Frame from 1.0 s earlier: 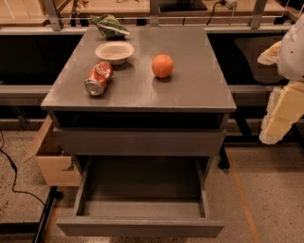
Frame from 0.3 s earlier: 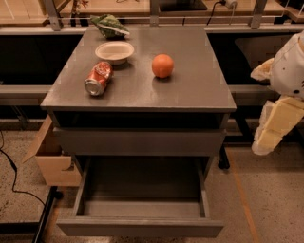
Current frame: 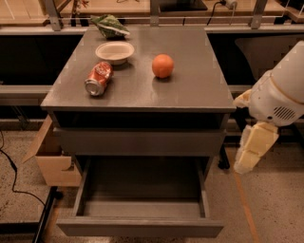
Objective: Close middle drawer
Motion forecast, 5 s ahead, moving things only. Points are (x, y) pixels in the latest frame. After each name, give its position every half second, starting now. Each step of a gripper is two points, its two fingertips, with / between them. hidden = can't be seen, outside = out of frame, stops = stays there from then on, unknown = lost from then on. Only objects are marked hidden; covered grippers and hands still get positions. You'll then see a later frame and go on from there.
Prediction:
gray drawer: (141, 198) (141, 198) (141, 198) (141, 198) (141, 198) (141, 198) (141, 198) (141, 198) (141, 198) (141, 195) (141, 191)
robot gripper: (243, 171)/(238, 165) (222, 199)/(219, 192) (205, 224)/(204, 216) (205, 229)/(203, 221) (202, 231)/(200, 224) (194, 237)/(193, 230) (188, 240)/(188, 236) (184, 241)/(183, 241) (181, 241)/(180, 241) (179, 241)/(179, 239) (178, 233)/(179, 229)

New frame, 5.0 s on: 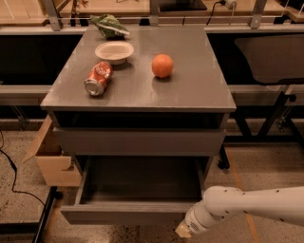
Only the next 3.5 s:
gray drawer: (141, 191) (141, 187) (141, 185) (141, 183) (141, 178) (141, 174) (142, 171) (142, 171)
robot gripper: (178, 233)/(179, 229) (176, 223)/(177, 220) (174, 218)/(175, 215) (169, 207)/(170, 204) (163, 192)/(165, 189) (159, 182)/(160, 179) (154, 176)/(156, 172) (161, 183)/(163, 179)

